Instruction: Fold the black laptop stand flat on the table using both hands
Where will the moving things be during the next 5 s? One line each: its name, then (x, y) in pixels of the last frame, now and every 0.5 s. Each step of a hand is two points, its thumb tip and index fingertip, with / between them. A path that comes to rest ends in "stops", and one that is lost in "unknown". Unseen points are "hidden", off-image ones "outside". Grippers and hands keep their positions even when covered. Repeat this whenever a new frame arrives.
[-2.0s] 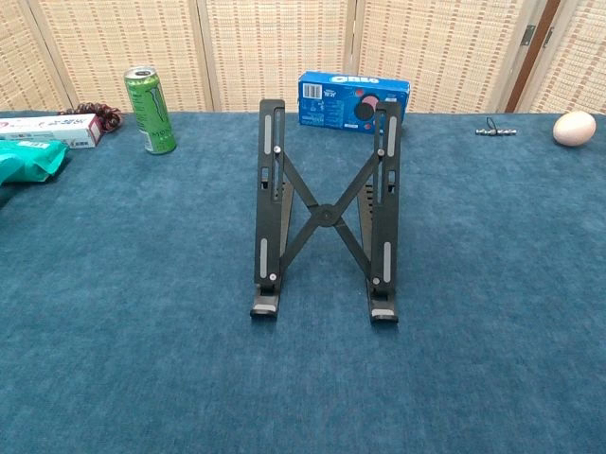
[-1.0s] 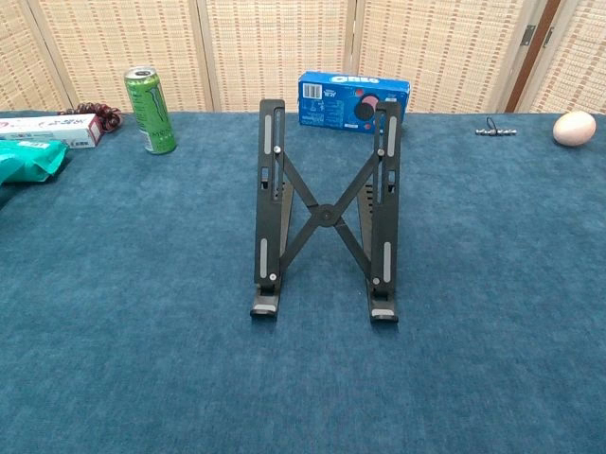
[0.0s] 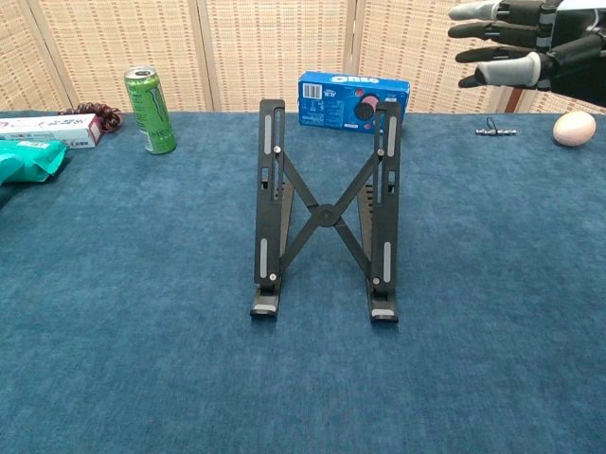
black folding laptop stand: (326, 214) (326, 214) (323, 217) (323, 223) (326, 228) (328, 238) (329, 251) (326, 264) stops
right robot hand: (477, 74)/(451, 13) (397, 80)/(383, 44) (366, 96)/(353, 66) (380, 100)/(355, 65) (398, 101)/(347, 49) (416, 123)/(332, 45) (438, 142)/(337, 52) (439, 137)/(346, 47) (424, 144)/(351, 67) (390, 205)/(328, 134) (383, 243)/(324, 173)

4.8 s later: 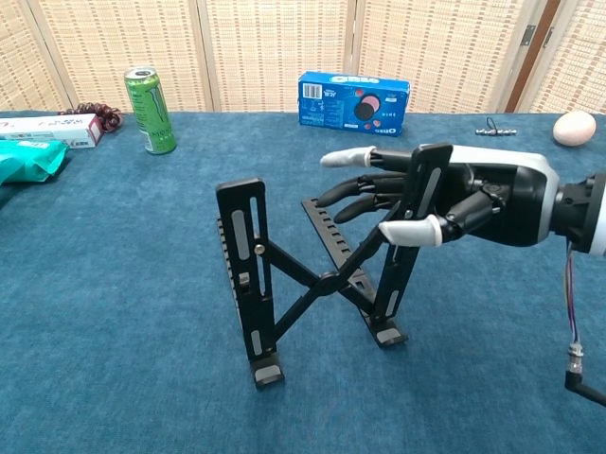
black folding laptop stand: (325, 264) (330, 269) (333, 268) stops
left robot hand: outside outside outside outside outside outside (0, 151)/(5, 135) (0, 166)/(46, 148) (27, 200)/(126, 179) (119, 215)/(206, 205) (172, 217)/(245, 211)
right robot hand: (382, 231)/(322, 161) (386, 262)/(328, 192) (391, 258)/(336, 190) (398, 247)/(344, 187) (413, 251)/(352, 201) (443, 190)/(387, 130) (490, 128)/(432, 62) (533, 74)/(466, 18) (556, 44)/(487, 0) (576, 44)/(506, 0) (592, 48)/(517, 0)

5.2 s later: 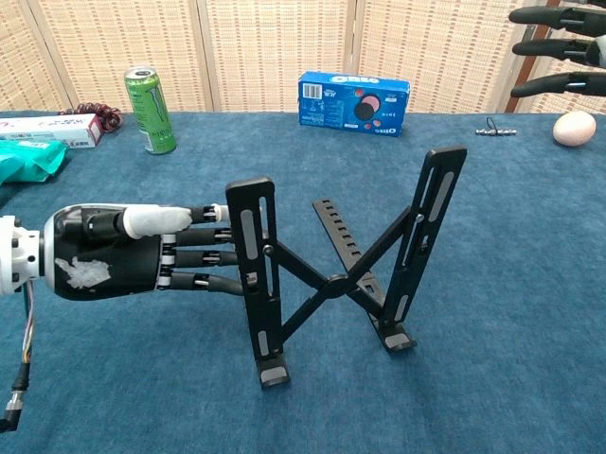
black folding laptop stand: (337, 266) (338, 274) (335, 272) (335, 272) (335, 272) (320, 263) (304, 282) stops
left robot hand: (189, 218)/(258, 212) (195, 237)/(267, 233) (163, 187)/(233, 176) (108, 160)/(166, 123) (67, 162)/(113, 90) (50, 157)/(88, 77) (51, 170)/(91, 84) (76, 223)/(131, 135) (120, 276)/(189, 195) (151, 275)/(212, 199) (169, 276)/(222, 199)
right robot hand: (598, 50)/(521, 0) (604, 52)/(526, 0) (584, 85)/(512, 16) (525, 160)/(461, 58) (457, 227)/(397, 104) (388, 216)/(349, 100) (390, 166)/(372, 59) (433, 199)/(383, 81) (453, 253)/(374, 141) (432, 275)/(354, 174) (414, 289)/(336, 195)

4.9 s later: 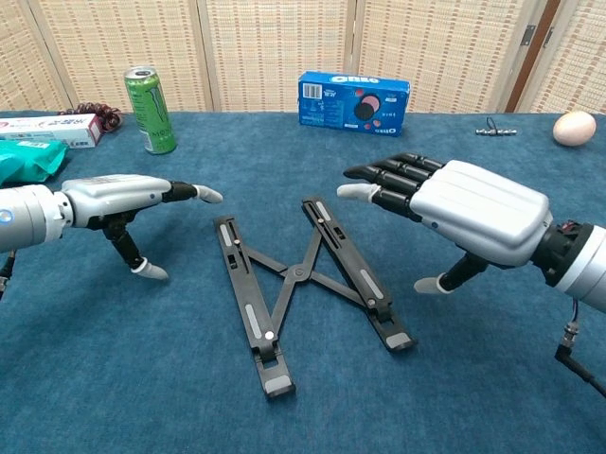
black folding laptop stand: (304, 287) (304, 287) (303, 286) (292, 285) (282, 286) (277, 287) stops
left robot hand: (167, 276)/(221, 199) (178, 277)/(227, 201) (181, 277)/(229, 201) (184, 277)/(232, 201) (190, 278)/(239, 203) (203, 281)/(250, 202) (211, 281)/(259, 202) (216, 283)/(263, 204) (221, 288)/(266, 210) (197, 253)/(241, 174) (130, 223)/(177, 136)
right robot hand: (416, 287)/(338, 191) (406, 297)/(328, 209) (390, 294)/(313, 208) (375, 292)/(295, 208) (363, 294)/(284, 207) (357, 294)/(278, 206) (348, 294)/(269, 205) (342, 293)/(266, 201) (333, 288)/(263, 191) (346, 268)/(276, 164) (369, 253)/(278, 153)

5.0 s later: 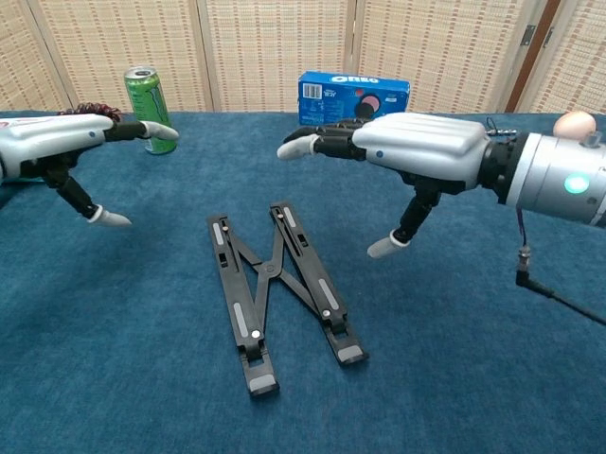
black folding laptop stand: (278, 289) (278, 289) (278, 289) (278, 289) (271, 289) (268, 290) (266, 290) (263, 290) (261, 290) (259, 290) (256, 290)
left robot hand: (130, 223)/(177, 136) (62, 207)/(104, 112) (39, 204)/(78, 108) (32, 202)/(69, 106) (30, 201)/(63, 103) (31, 199)/(63, 101) (31, 198)/(63, 100) (30, 197)/(62, 100) (30, 196)/(62, 99) (30, 198)/(62, 101) (32, 200)/(64, 104)
right robot hand: (369, 253)/(278, 153) (368, 268)/(248, 209) (368, 289)/(247, 265) (347, 305)/(227, 290) (338, 308)/(218, 296) (336, 309)/(213, 300) (333, 310)/(209, 301) (330, 310)/(205, 301) (325, 311)/(201, 300) (319, 312)/(195, 299) (312, 312)/(203, 302)

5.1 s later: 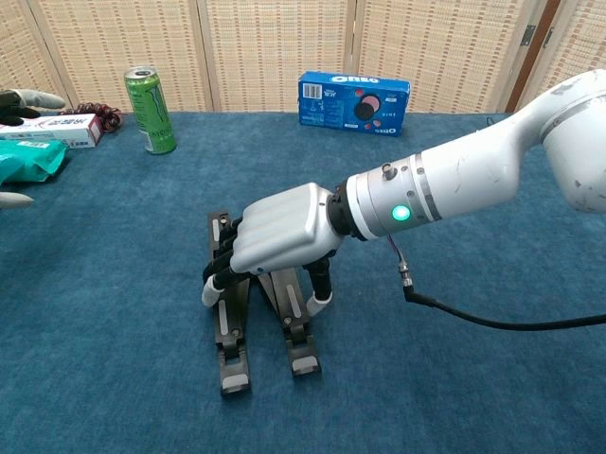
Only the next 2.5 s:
left robot hand: (32, 201)/(64, 104) (34, 202)/(67, 106) (35, 203)/(69, 108) (37, 205)/(72, 110) (29, 198)/(63, 100) (21, 113)/(49, 29)
right robot hand: (310, 312)/(206, 304) (297, 307)/(224, 305) (294, 306)/(230, 304) (292, 302)/(238, 301) (308, 270)/(211, 240) (448, 178)/(377, 108)

